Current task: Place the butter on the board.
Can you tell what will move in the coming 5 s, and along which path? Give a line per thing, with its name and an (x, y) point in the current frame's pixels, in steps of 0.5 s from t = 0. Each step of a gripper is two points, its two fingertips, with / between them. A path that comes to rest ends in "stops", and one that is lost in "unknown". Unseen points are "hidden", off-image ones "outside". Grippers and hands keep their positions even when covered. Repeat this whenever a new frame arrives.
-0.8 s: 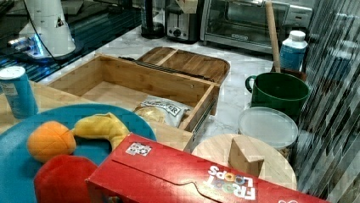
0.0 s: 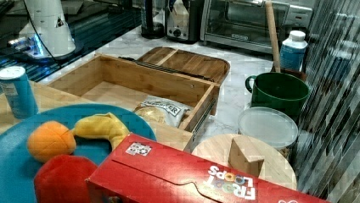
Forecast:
stick of butter: (179, 8) (174, 14) (174, 22) (175, 30) (176, 38) (176, 45) (168, 53) (167, 53) stops
robot gripper: (172, 10)/(186, 10) (167, 15)/(180, 17) (168, 22)/(180, 25) (169, 30)/(181, 32) (171, 36)/(183, 39) (172, 42)/(183, 45) (165, 50)/(175, 53) (160, 47)/(176, 52) (156, 44)/(176, 50) (152, 41)/(177, 49) (152, 41)/(177, 49)

